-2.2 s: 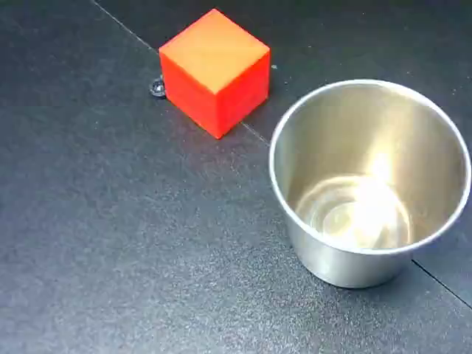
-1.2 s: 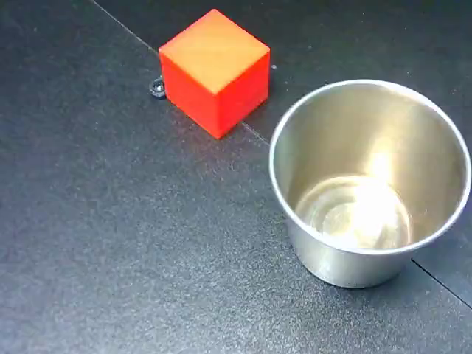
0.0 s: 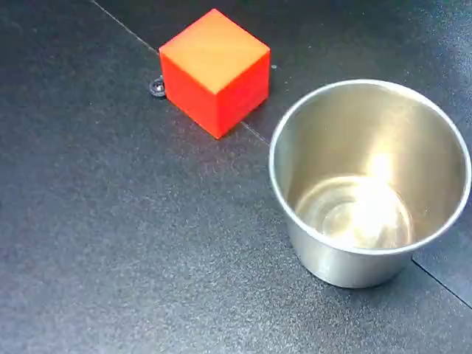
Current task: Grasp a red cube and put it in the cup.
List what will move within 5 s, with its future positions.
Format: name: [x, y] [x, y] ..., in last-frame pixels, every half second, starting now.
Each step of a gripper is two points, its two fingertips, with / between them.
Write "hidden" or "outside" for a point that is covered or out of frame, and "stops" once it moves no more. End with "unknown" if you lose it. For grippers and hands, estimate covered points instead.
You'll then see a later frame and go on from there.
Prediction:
red cube: [215, 73] [215, 73] [215, 73] [215, 73] [215, 73] [215, 73] [215, 73] [215, 73] [232, 65] [248, 57] hidden
green gripper: outside outside outside [182, 34]/[310, 0] [182, 57]/[324, 2] [144, 79]/[301, 12] [105, 91]/[266, 29] [130, 129]/[280, 56] [173, 118]/[279, 59] [215, 105]/[277, 60] outside

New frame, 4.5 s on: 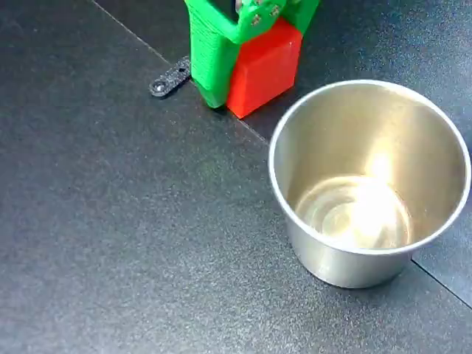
red cube: [248, 57] hidden hidden hidden [366, 91] [363, 96] [376, 93] [394, 93] [388, 119] [360, 206] [359, 208]
green gripper: [215, 105]/[277, 60] outside outside outside [326, 176]/[383, 105] [322, 177]/[383, 109] [332, 168]/[397, 105] [353, 163]/[410, 102] [347, 176]/[410, 108] [318, 179]/[425, 89] [354, 70]/[457, 13]

